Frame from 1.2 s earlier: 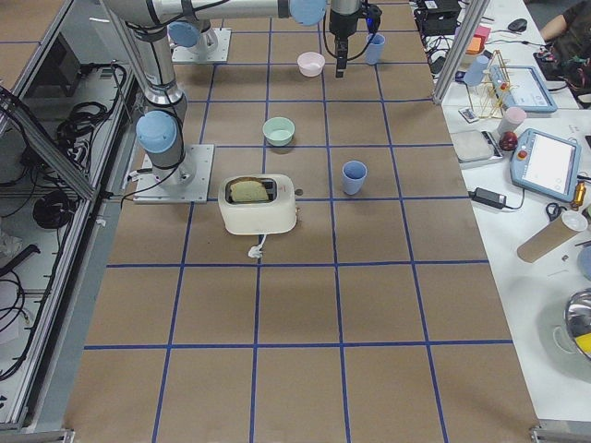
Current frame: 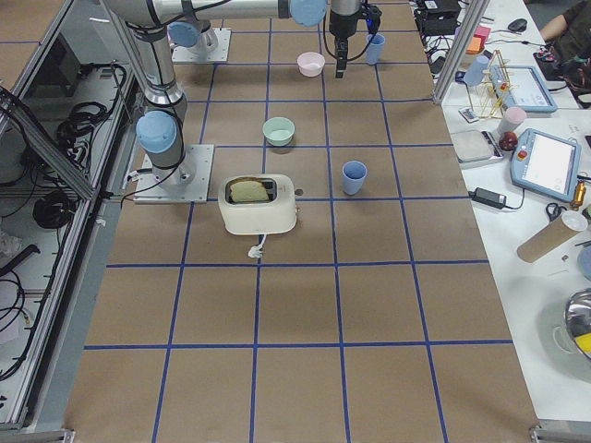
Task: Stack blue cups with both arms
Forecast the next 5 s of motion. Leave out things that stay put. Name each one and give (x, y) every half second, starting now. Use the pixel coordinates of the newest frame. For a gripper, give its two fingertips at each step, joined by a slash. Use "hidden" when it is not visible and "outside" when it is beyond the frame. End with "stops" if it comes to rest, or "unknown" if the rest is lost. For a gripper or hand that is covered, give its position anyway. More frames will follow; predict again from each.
blue cup: (354, 177) (354, 177) (354, 177) (354, 177) (354, 177) (354, 177) (354, 177) (350, 171) (354, 150) (354, 117) (344, 73)
blue cup: (374, 49) hidden hidden hidden hidden (376, 47) (348, 77) (336, 88) hidden hidden (334, 90)
left gripper: (340, 78)/(340, 72) (347, 99)/(348, 93) (355, 120)/(355, 114) (359, 143)/(359, 136) (359, 168)/(359, 159) (360, 192)/(359, 183) (353, 190)/(353, 185) (353, 181)/(353, 177) (357, 158)/(357, 154) (355, 124)/(355, 120) (343, 79)/(343, 75)
right gripper: outside outside outside outside outside (378, 48)/(378, 44) (350, 79)/(350, 75) (340, 88)/(340, 83) (342, 64)/(342, 59) (345, 44)/(345, 39) outside

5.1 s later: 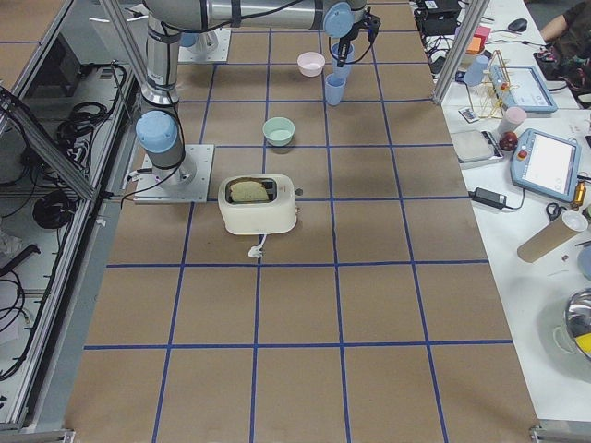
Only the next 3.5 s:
blue cup: (342, 61) (339, 65) (337, 68) (335, 73) (334, 78) stops
left gripper: (340, 66)/(340, 63) (338, 70)/(338, 66) (335, 73)/(335, 69) (338, 78)/(338, 74) (347, 85)/(347, 79) (347, 84)/(347, 77) (344, 81)/(344, 75) (341, 78)/(341, 72)

